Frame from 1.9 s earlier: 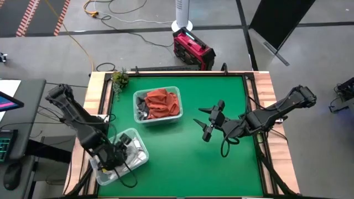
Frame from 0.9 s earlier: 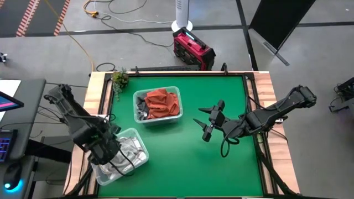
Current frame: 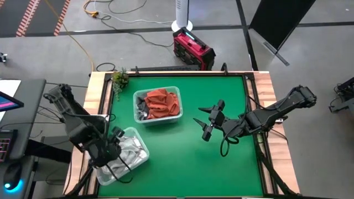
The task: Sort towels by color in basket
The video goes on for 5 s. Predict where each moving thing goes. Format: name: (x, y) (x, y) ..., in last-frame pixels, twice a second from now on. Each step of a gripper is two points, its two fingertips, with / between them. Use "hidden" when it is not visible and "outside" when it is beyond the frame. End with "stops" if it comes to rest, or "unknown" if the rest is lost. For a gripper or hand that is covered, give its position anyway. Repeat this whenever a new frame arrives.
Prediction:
robot's left gripper: (119, 149)/(116, 154) (128, 152)/(124, 157) (127, 157)/(123, 162) (121, 145)/(118, 150) (116, 147)/(112, 151) (112, 147)/(109, 151) (130, 142)/(128, 146) (147, 124)/(147, 129) (143, 114)/(143, 119) (140, 117)/(140, 121) (140, 124)/(139, 129)
robot's right gripper: (194, 118)/(199, 109) (194, 119)/(199, 109) (194, 118)/(199, 109) (194, 120)/(199, 110) (194, 119)/(199, 109) (194, 120)/(199, 110) (195, 121)/(199, 110) (201, 116)/(205, 107) (212, 110)/(215, 102) (215, 111)/(219, 103) (215, 113)/(219, 105)

